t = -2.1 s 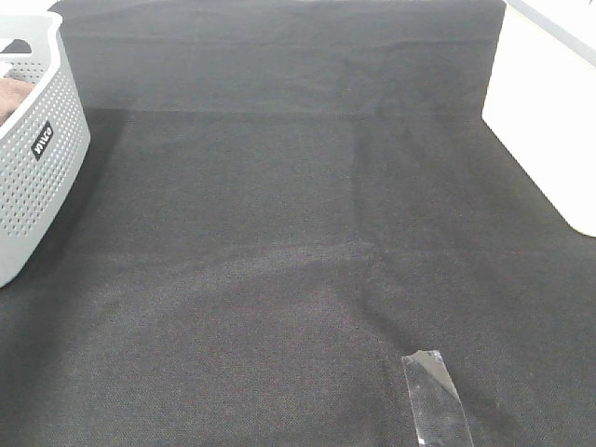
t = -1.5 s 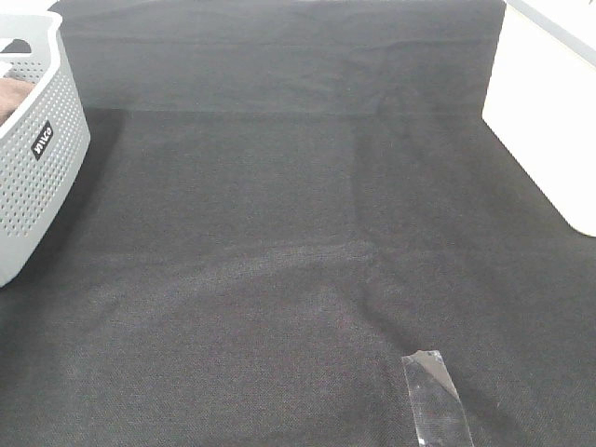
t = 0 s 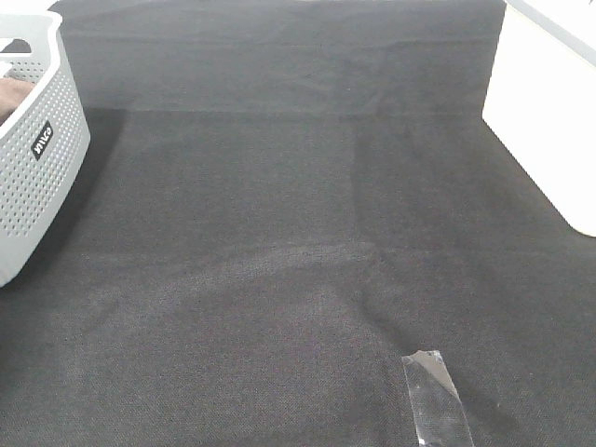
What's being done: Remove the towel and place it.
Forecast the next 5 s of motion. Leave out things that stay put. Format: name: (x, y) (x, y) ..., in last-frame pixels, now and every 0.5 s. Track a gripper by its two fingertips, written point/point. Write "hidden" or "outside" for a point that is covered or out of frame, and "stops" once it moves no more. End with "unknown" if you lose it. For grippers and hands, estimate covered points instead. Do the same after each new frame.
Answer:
brown towel: (11, 99) (9, 96) (10, 84) (33, 73) (98, 62) (118, 58) (138, 63) (150, 67) (152, 78) (162, 89) (194, 84)
right gripper: outside outside outside outside (468, 101)/(471, 76) (324, 127)/(332, 107) (214, 86)/(233, 75) (194, 98)/(224, 83) (209, 88)/(226, 78) (229, 77)/(235, 71) (248, 71)/(253, 63)

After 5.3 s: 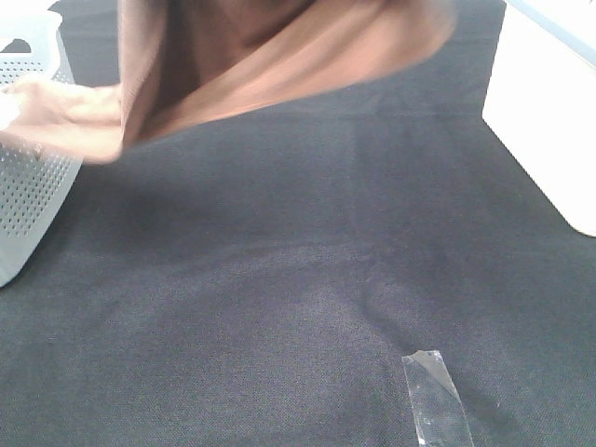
brown towel: (223, 63) (268, 78) (231, 58) (264, 53) (294, 58) (294, 61) (296, 62) (299, 63) (301, 65) (300, 63) (292, 67)

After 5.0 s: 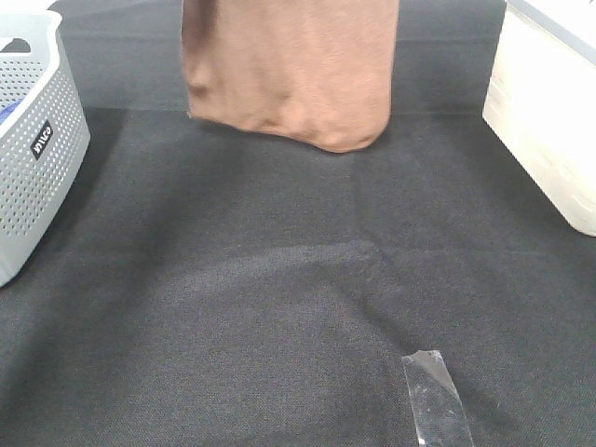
brown towel: (292, 67) (299, 71) (301, 72) (302, 73) (294, 78) (297, 151) (287, 261) (284, 312) (285, 322) (289, 323) (291, 324)
left gripper: outside outside outside outside outside (21, 126)/(27, 113) (29, 300)/(37, 285) (58, 386)/(66, 373) (86, 441)/(93, 430) outside outside
right gripper: outside outside outside outside outside (540, 88)/(548, 103) (575, 270)/(582, 285) (552, 381)/(559, 394) (536, 424)/(544, 434) (522, 436)/(531, 442) outside

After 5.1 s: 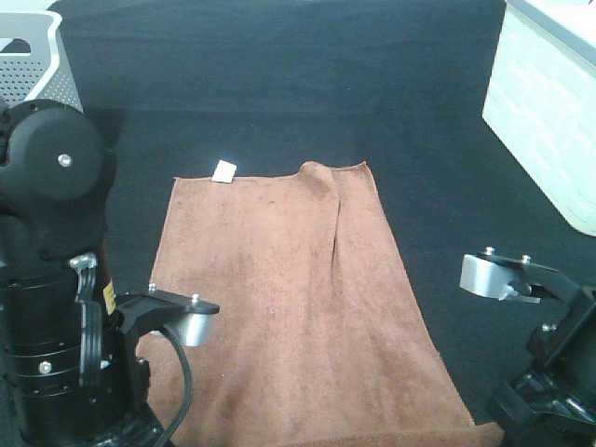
brown towel: (291, 324) (291, 324) (291, 324) (291, 324) (291, 324) (291, 324) (291, 324) (291, 324) (291, 319) (292, 308) (292, 296)
left gripper: outside outside (96, 265)/(178, 284) (109, 219)/(184, 228) (123, 197)/(187, 200) (139, 196)/(197, 196) (156, 199)/(210, 196) (179, 200)/(209, 198) (196, 188)/(202, 188) (196, 158)/(202, 157) (197, 128)/(202, 126)
right gripper: outside outside (510, 221)/(587, 231) (474, 185)/(543, 196) (428, 169)/(482, 181) (385, 169)/(435, 179) (344, 173)/(392, 180) (338, 178)/(365, 181) (351, 171)/(357, 170) (359, 142)/(365, 141) (367, 113)/(373, 112)

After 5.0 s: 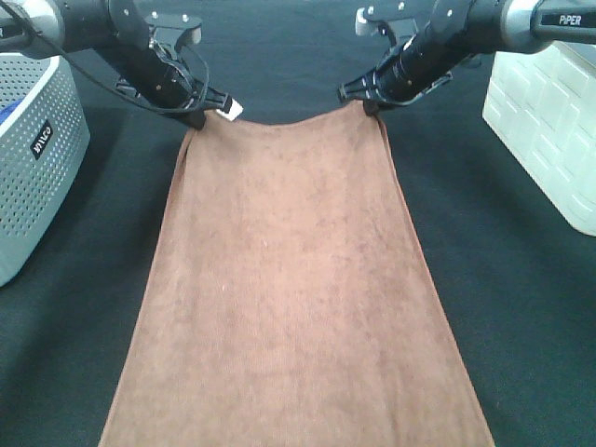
brown towel: (292, 296) (293, 284) (293, 278) (293, 276) (294, 284) (294, 292) stops
left gripper: (197, 128)/(202, 126) (198, 90)/(205, 88) (198, 88)/(206, 86) (199, 96)/(206, 95) (202, 118)/(210, 116) (207, 126)/(217, 123) (204, 91)/(216, 91) (197, 39)/(210, 43) outside outside outside
right gripper: (367, 113)/(373, 112) (369, 83)/(376, 82) (372, 79)/(379, 79) (375, 81)/(383, 81) (372, 109)/(379, 110) (362, 120)/(372, 121) (365, 80)/(391, 79) (372, 19)/(421, 15) outside outside outside

